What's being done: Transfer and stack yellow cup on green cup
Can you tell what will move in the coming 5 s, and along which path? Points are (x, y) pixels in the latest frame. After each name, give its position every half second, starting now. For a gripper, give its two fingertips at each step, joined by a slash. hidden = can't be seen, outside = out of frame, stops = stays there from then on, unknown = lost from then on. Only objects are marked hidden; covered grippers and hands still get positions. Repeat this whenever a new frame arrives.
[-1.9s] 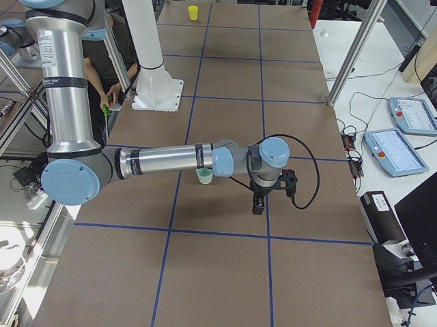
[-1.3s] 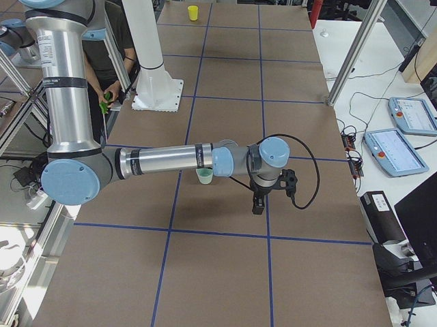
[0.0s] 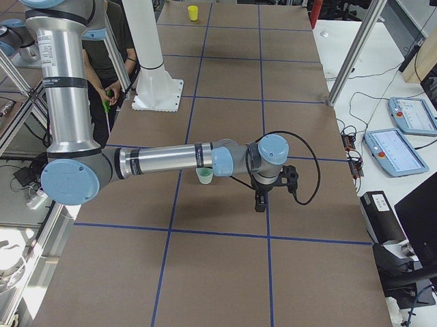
robot's left gripper: outside outside/(247, 1) (237, 7)/(246, 14) (220, 9)/(230, 15) (203, 4)/(214, 7) (193, 9)/(204, 9) (187, 14)/(197, 14) (185, 13)/(196, 13) (186, 12)/(196, 12) (187, 12)/(195, 12) (188, 4)/(196, 4)
robot's right gripper: (257, 186)/(258, 208) (258, 184)/(260, 206) (258, 183)/(260, 205) (256, 180)/(259, 201) (253, 178)/(257, 198) stops

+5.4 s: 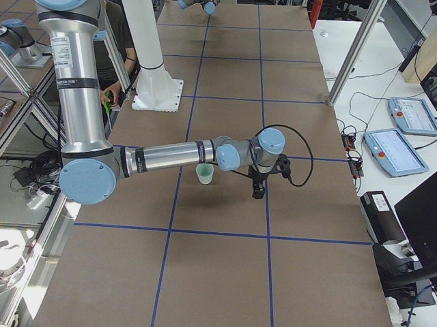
yellow cup: hidden hidden hidden (270, 18) (267, 36) (263, 53) (257, 69) (244, 81) (236, 88) stops
robot's left gripper: outside/(207, 1) outside/(232, 0) (251, 6)/(257, 10) (270, 21)/(274, 25) (275, 37)/(277, 42) (269, 50)/(267, 58) (259, 71)/(253, 78) (248, 82)/(239, 86) (241, 86)/(231, 90) (238, 88)/(227, 91) (238, 87)/(227, 91)
robot's right gripper: (250, 176)/(255, 196) (252, 173)/(257, 192) (255, 171)/(260, 191) (258, 169)/(263, 189) (262, 163)/(268, 182) (271, 140)/(276, 157) (269, 105)/(273, 121) (262, 88)/(266, 104) (258, 85)/(262, 100) (250, 83)/(254, 99) (244, 82)/(247, 98)

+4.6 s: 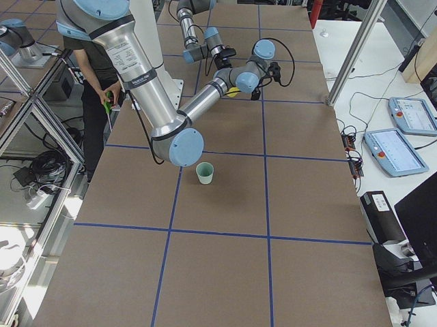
yellow cup: (232, 89) (232, 89) (232, 89) (232, 89) (232, 89) hidden hidden hidden hidden (240, 123) (222, 144)
robot's left gripper: (238, 88)/(227, 91) (238, 87)/(227, 91) (238, 87)/(227, 90) (238, 87)/(227, 90) (238, 87)/(227, 90) (237, 87)/(227, 90) (237, 86)/(226, 90) (238, 84)/(224, 88) (238, 83)/(224, 87) (256, 78)/(246, 85) (278, 66)/(274, 74)
robot's right gripper: (249, 83)/(253, 98) (243, 82)/(246, 98) (238, 82)/(241, 98) (236, 83)/(239, 97) (234, 84)/(237, 96) (233, 87)/(234, 91) (232, 86)/(233, 89) (230, 92)/(230, 93) (239, 99)/(239, 100) (238, 127)/(238, 128) (219, 148)/(219, 149)

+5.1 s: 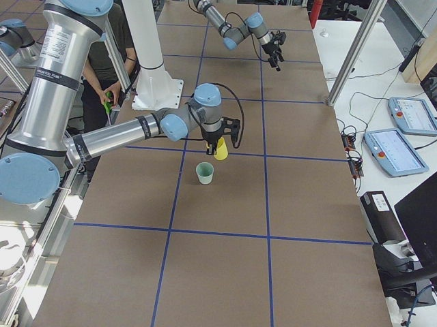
yellow cup: (218, 149) (210, 156) (205, 161) (205, 163) (205, 165) (204, 167) (205, 169) (206, 170) (206, 170) (206, 170) hidden
robot's left gripper: (281, 62)/(277, 71) (281, 48)/(281, 57) (280, 42)/(280, 50) (280, 42)/(280, 50) (280, 42)/(281, 50) (280, 42)/(281, 49) (281, 40)/(282, 47) (279, 20)/(278, 27) outside/(264, 0) outside outside
robot's right gripper: (215, 152)/(215, 153) (204, 163)/(204, 164) (203, 166)/(203, 167) (202, 166)/(202, 167) (200, 167)/(200, 168) (199, 168)/(199, 170) (202, 162)/(200, 173) (227, 156)/(224, 175) (252, 163)/(250, 183) (258, 173)/(256, 193) (256, 179)/(256, 200)

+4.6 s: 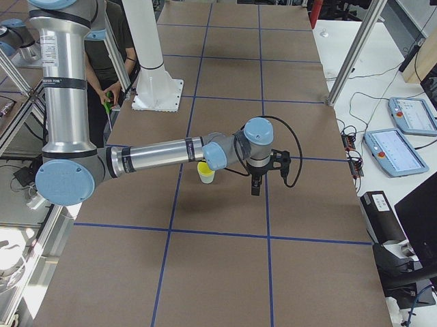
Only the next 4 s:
robot's right gripper: (258, 174)/(256, 195) (256, 179)/(256, 201) (253, 183)/(253, 204) (249, 186)/(249, 208) (249, 186)/(248, 208) (246, 189)/(245, 211) (242, 192)/(240, 214) stops

